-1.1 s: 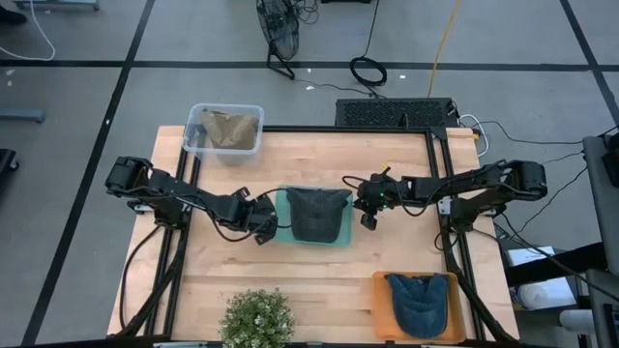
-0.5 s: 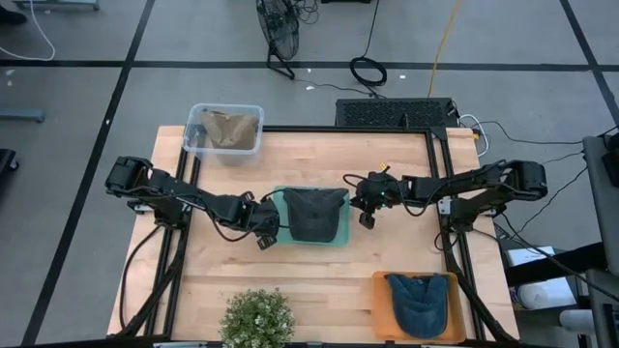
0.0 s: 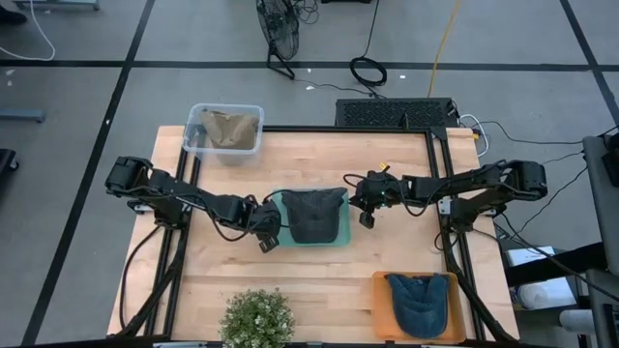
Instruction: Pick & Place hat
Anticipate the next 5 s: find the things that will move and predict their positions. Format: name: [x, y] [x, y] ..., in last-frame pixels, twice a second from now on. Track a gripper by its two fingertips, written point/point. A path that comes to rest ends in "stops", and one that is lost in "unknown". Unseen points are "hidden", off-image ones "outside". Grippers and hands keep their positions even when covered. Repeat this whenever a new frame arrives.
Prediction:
robot's left gripper: [268, 221]/[271, 227] [269, 212]/[272, 218] [270, 214]/[273, 219] [272, 211]/[275, 216] [272, 214]/[275, 220] [270, 213]/[274, 219] [257, 210]/[262, 220] [234, 197]/[242, 210] [249, 190]/[252, 196] [247, 199]/[247, 201] [237, 202]/[237, 202]
robot's right gripper: [348, 202]/[349, 200] [348, 205]/[349, 203] [349, 209]/[349, 206] [349, 208]/[350, 205] [350, 209]/[350, 207] [350, 209]/[350, 207] [352, 210]/[352, 208] [365, 200]/[366, 198] [374, 192]/[375, 189] [379, 192]/[379, 190] [380, 196]/[380, 194]

